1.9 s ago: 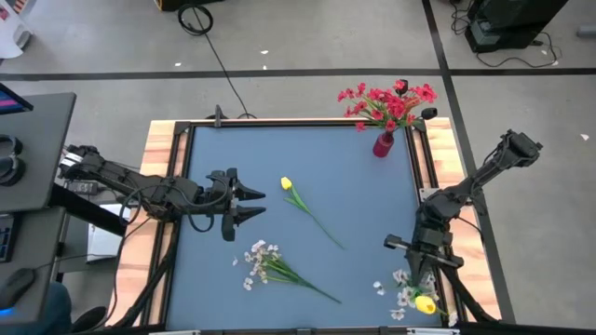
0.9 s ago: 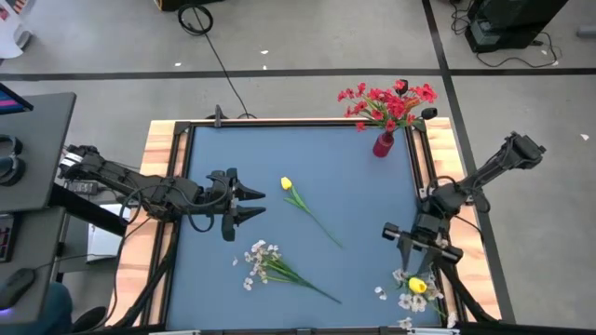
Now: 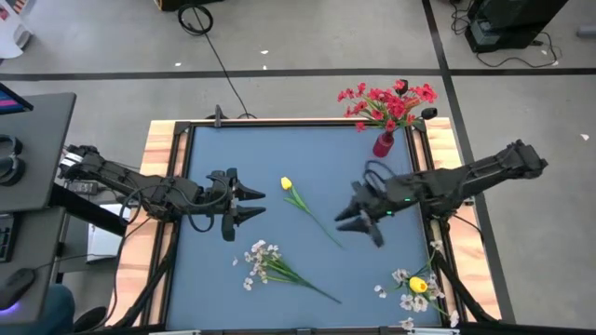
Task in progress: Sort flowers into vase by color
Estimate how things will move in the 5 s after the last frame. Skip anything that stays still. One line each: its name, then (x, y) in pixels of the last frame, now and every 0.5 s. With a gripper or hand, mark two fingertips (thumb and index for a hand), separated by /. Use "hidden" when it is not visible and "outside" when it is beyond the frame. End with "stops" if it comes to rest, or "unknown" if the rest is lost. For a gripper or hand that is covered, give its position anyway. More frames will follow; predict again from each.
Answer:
yellow tulip: (304, 205) (304, 205) (304, 205) (305, 201) (315, 202) (328, 205) (356, 205) (415, 218) (429, 241) (428, 259) (434, 271)
robot's right gripper: (339, 229)/(336, 220) (313, 214)/(317, 208) (306, 213)/(310, 207) (309, 209)/(313, 206) (309, 206)/(310, 206) (308, 198)/(308, 198) (364, 225)/(364, 225) (415, 234)/(414, 233) (420, 255)/(420, 255) (422, 268)/(421, 268) (426, 277)/(424, 276)

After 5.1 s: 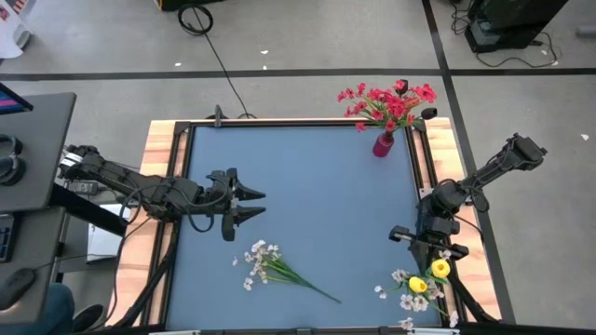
yellow tulip: (436, 274) (431, 272) (429, 273) (423, 273) (413, 274) stops
robot's right gripper: (427, 277)/(424, 276) (442, 277)/(428, 273) (447, 277)/(428, 273) (439, 277)/(421, 272) (456, 268)/(437, 263) (355, 238)/(347, 223) (289, 233)/(291, 223) (289, 258)/(292, 246) (284, 273)/(287, 255) (286, 285)/(287, 268) (290, 283)/(290, 270)

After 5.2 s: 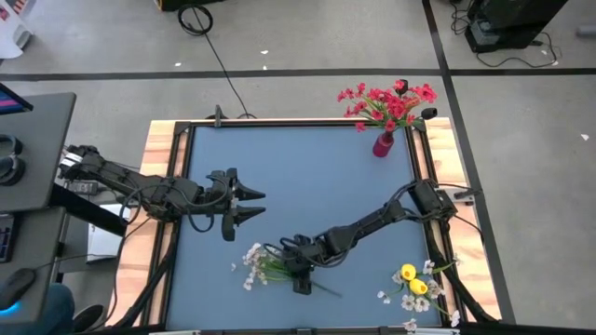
white flower bunch: (274, 270) (276, 267) (279, 245) (280, 245) (280, 245) (276, 238) (320, 219) (365, 199) (417, 202) (446, 227) (447, 249)
robot's right gripper: (291, 279)/(291, 272) (289, 270)/(289, 269) (294, 246)/(294, 243) (295, 259)/(295, 242) (295, 255)/(293, 242) (291, 241)/(291, 240) (299, 220)/(299, 219) (354, 207)/(354, 206) (408, 221)/(407, 221) (426, 245)/(425, 245) (428, 263)/(427, 262)

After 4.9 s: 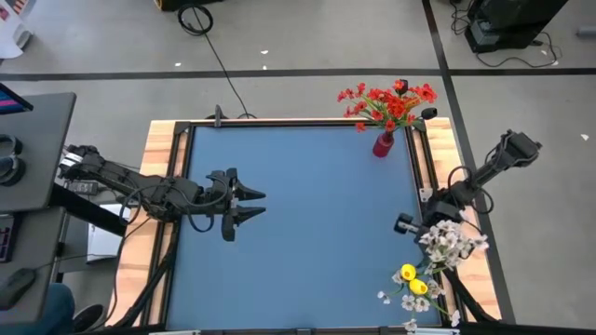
white flower bunch: (447, 247) (446, 258) (445, 270) (443, 281) (447, 281) (446, 281) (445, 284) stops
robot's right gripper: (428, 260)/(427, 260) (425, 272)/(424, 271) (426, 282)/(422, 281) (429, 285)/(421, 283) (444, 286)/(422, 282) (452, 275)/(429, 270) (453, 261)/(432, 255) (451, 264)/(430, 255) (453, 279)/(429, 267) (445, 285)/(426, 278) (435, 273)/(435, 272)

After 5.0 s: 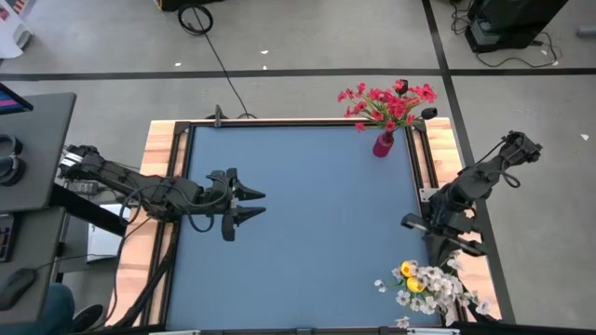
robot's left gripper: (265, 196)/(265, 209) (265, 196)/(265, 209) (265, 196)/(265, 209) (265, 196)/(265, 209) (265, 183)/(267, 196) (262, 172)/(265, 183) (245, 174)/(245, 177) (244, 184)/(244, 184) (237, 187)/(237, 187) stops
robot's right gripper: (435, 273)/(435, 272) (435, 268)/(434, 268) (409, 229)/(408, 227) (387, 196)/(387, 196) (386, 184)/(386, 183) (385, 174)/(385, 174) (386, 177)/(386, 177) (376, 185)/(376, 185) (385, 182)/(385, 182) (378, 184)/(378, 184) (375, 186)/(375, 186)

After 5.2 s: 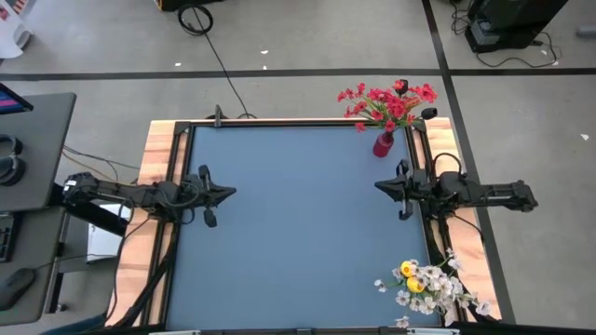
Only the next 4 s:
human hand: outside outside outside outside outside outside (0, 312)/(12, 295) (0, 300)/(14, 283) (0, 291)/(16, 273)
robot's left gripper: (236, 191)/(236, 191) (236, 195)/(236, 196) (237, 196)/(237, 196) (238, 196)/(238, 197) (232, 201)/(232, 201) (233, 206)/(233, 206) stops

